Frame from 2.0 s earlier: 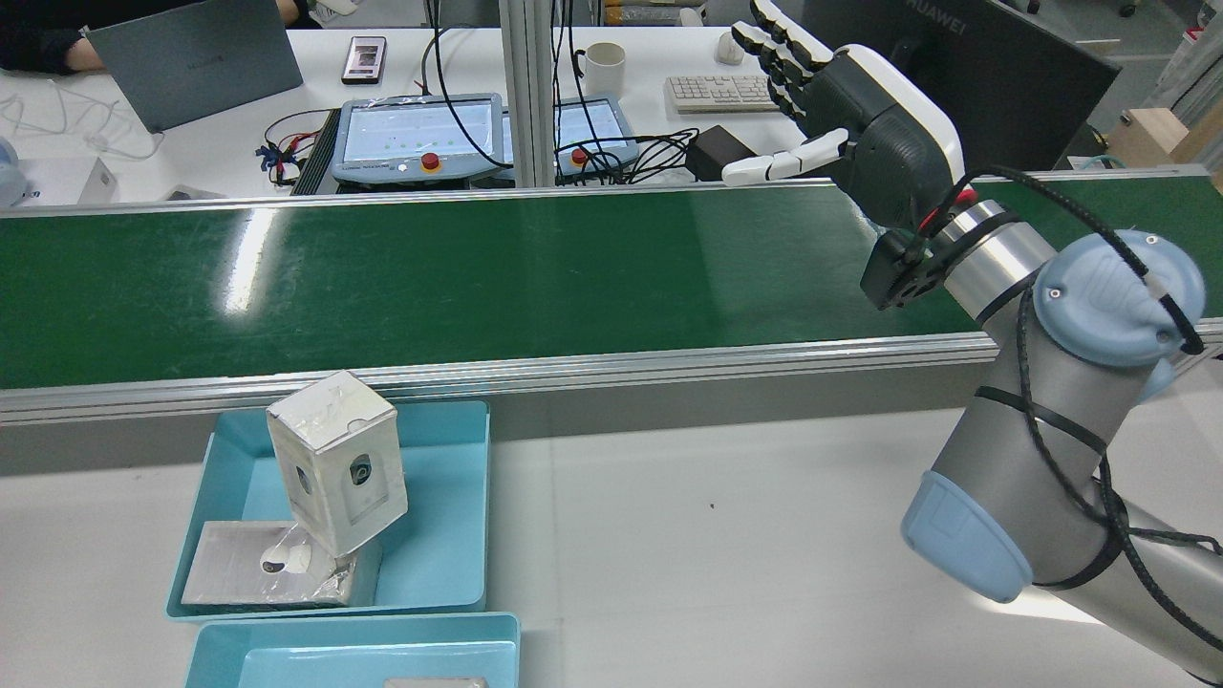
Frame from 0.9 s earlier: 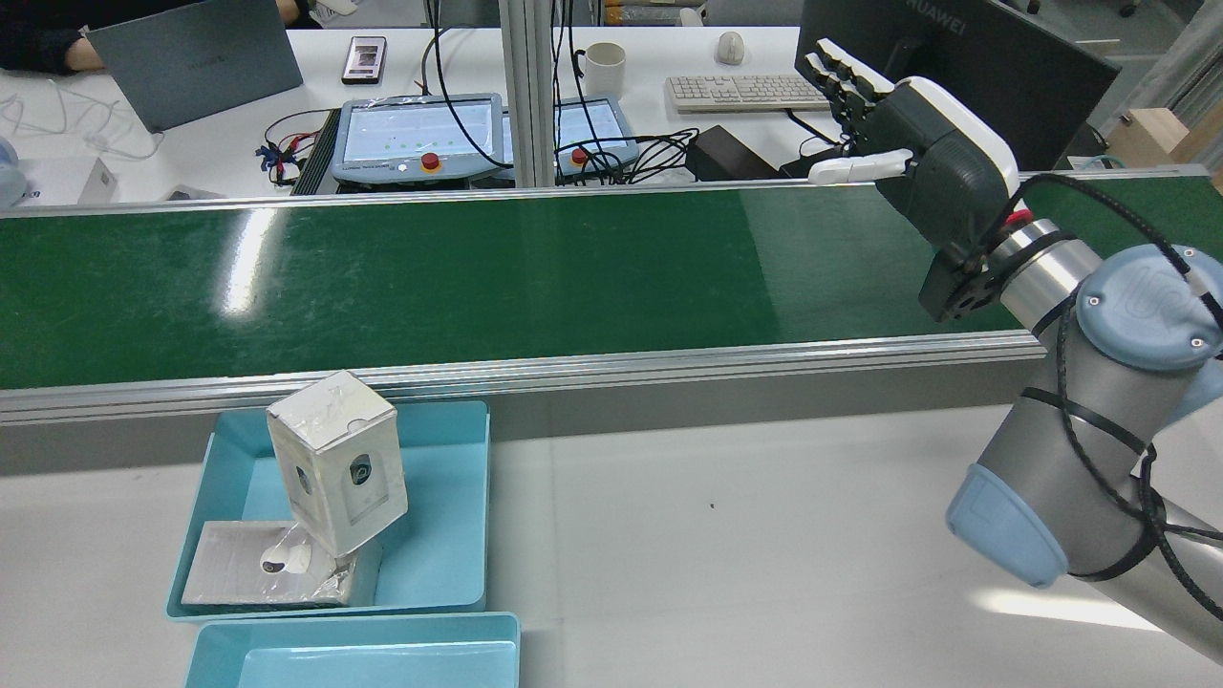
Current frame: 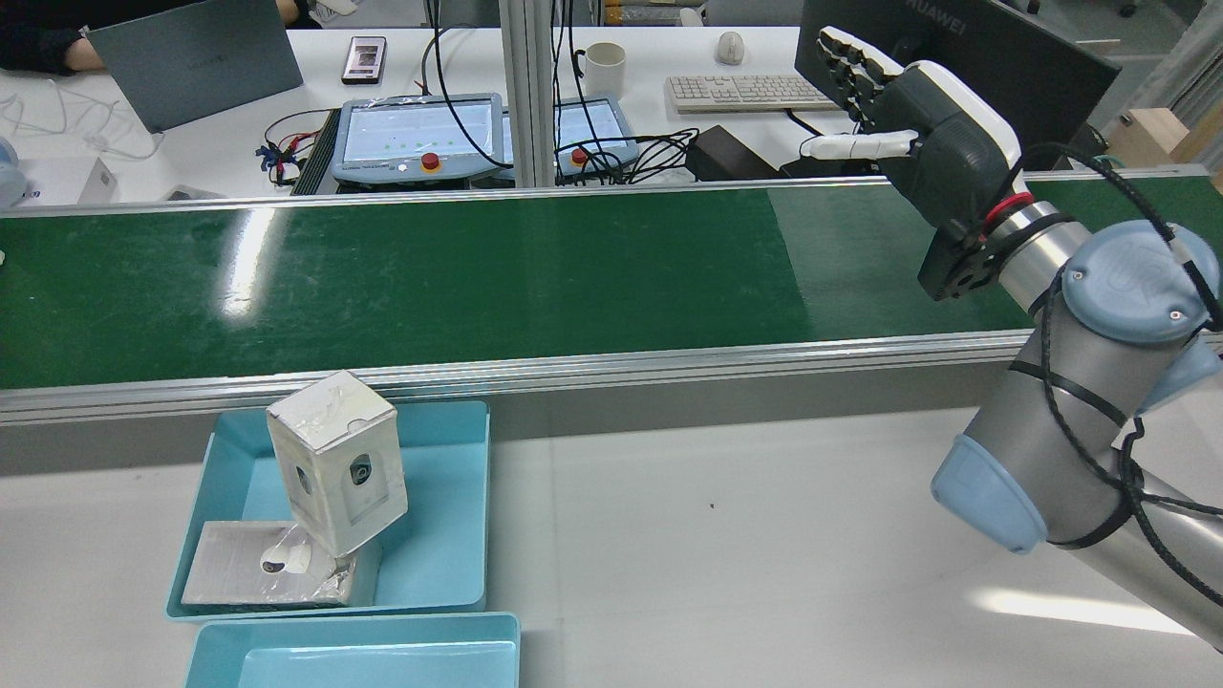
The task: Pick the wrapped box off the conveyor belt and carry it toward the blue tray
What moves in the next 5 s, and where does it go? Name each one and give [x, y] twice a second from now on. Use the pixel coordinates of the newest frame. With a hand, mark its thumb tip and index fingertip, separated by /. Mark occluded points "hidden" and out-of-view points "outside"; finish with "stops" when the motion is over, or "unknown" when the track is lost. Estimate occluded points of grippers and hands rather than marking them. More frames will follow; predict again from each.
plastic-wrapped tall white box: hidden hidden [0, 233] [15, 228] [30, 225] [53, 224] [83, 223] [119, 220] [142, 220] [172, 218] [201, 217]
five-fingered robot hand: [803, 149]/[824, 29] [782, 143]/[804, 22] [761, 138]/[784, 15] [757, 137]/[775, 25] [752, 143]/[770, 28] [745, 150]/[765, 29] [740, 153]/[761, 34] [735, 163]/[754, 42] [731, 168]/[750, 42] [723, 177]/[742, 44] [716, 187]/[735, 45]

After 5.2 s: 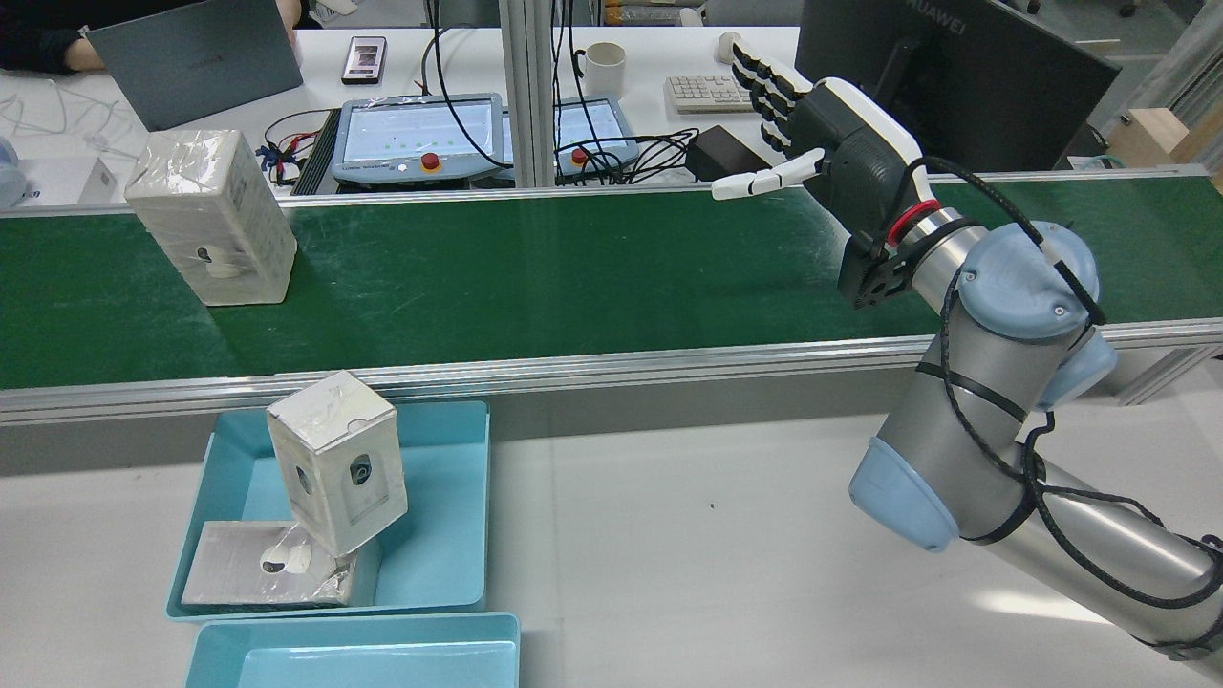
plastic-wrapped tall white box: [214, 216] [253, 215] [289, 214] [310, 213] [331, 212] [363, 211] [402, 209] [442, 206] [474, 206] [483, 206] [534, 205]
five-fingered robot hand: [713, 191]/[732, 46] [713, 185]/[729, 51] [712, 180]/[726, 55] [709, 181]/[724, 55] [706, 181]/[723, 54] [703, 180]/[719, 55] [701, 177]/[714, 58] [698, 174]/[709, 61] [687, 181]/[696, 68] [679, 180]/[688, 69] [638, 214]/[653, 103]

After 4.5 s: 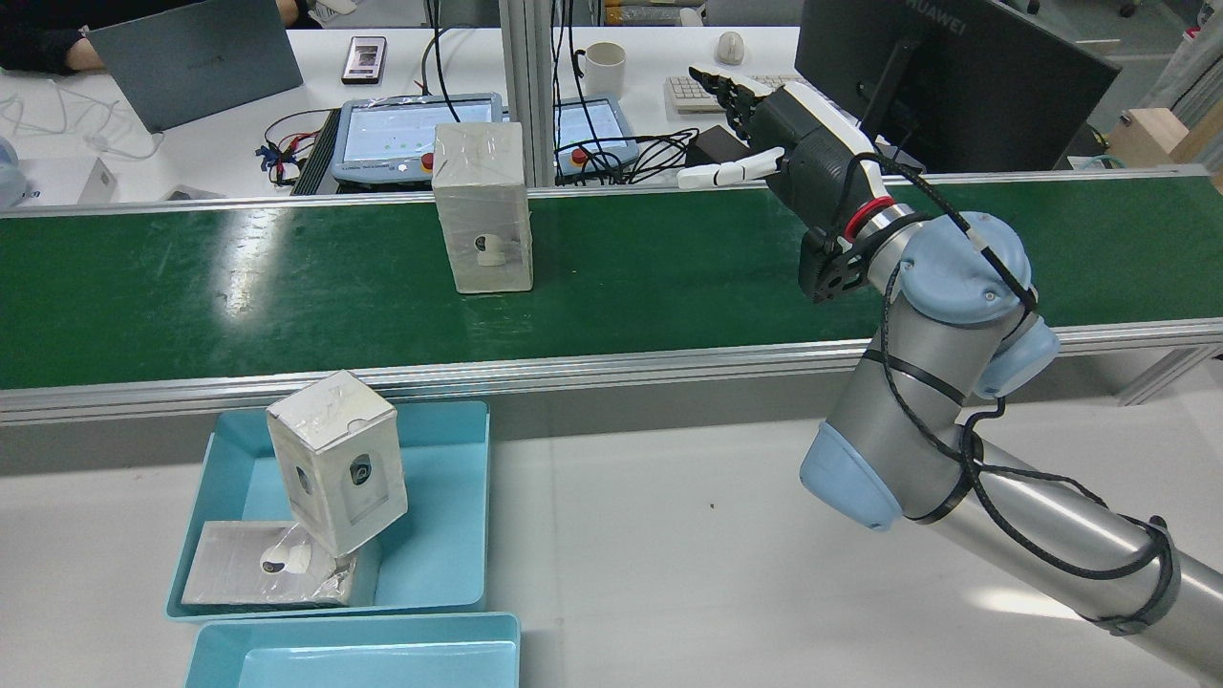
plastic-wrapped tall white box: [483, 206] [537, 204] [561, 204] [584, 203] [610, 202] [642, 200] [657, 196] [628, 211] [550, 264] [472, 317] [420, 451]
five-fingered robot hand: [678, 180]/[688, 69] [636, 216]/[652, 105] [636, 220]/[650, 110] [635, 224]/[649, 115] [634, 227]/[648, 118] [633, 227]/[647, 121] [637, 212]/[645, 128] [619, 196]/[616, 143] [552, 216]/[539, 168] [484, 236]/[462, 194] [424, 367]/[409, 319]

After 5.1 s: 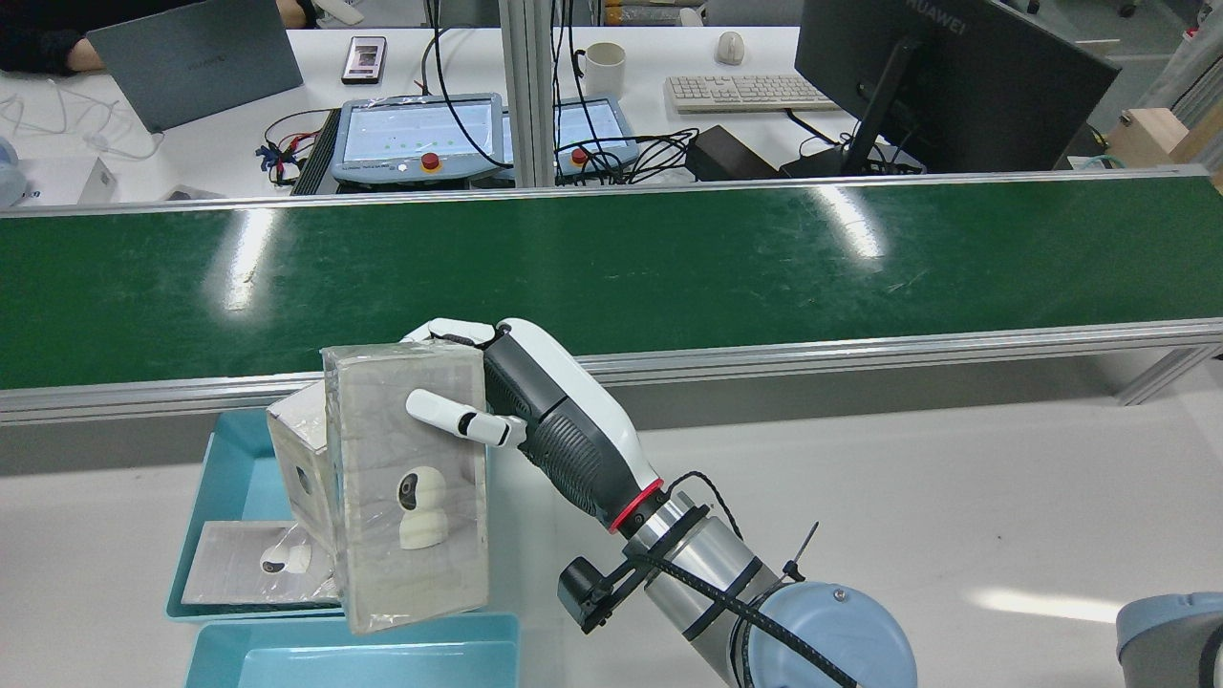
plastic-wrapped tall white box: [407, 485] [392, 519] [380, 539] [395, 521] [419, 494] stops
white box with camera picture: [338, 462] [338, 462] [332, 460] [316, 457] [303, 457] stops
five-fingered robot hand: [409, 401]/[396, 352] [390, 451]/[398, 359] [370, 520]/[388, 344] [364, 571]/[372, 309] [377, 552]/[376, 298] [445, 481]/[439, 251] [612, 319]/[601, 148] [779, 157]/[763, 45] [858, 79]/[841, 0] [868, 67]/[855, 0] [875, 59]/[864, 0]

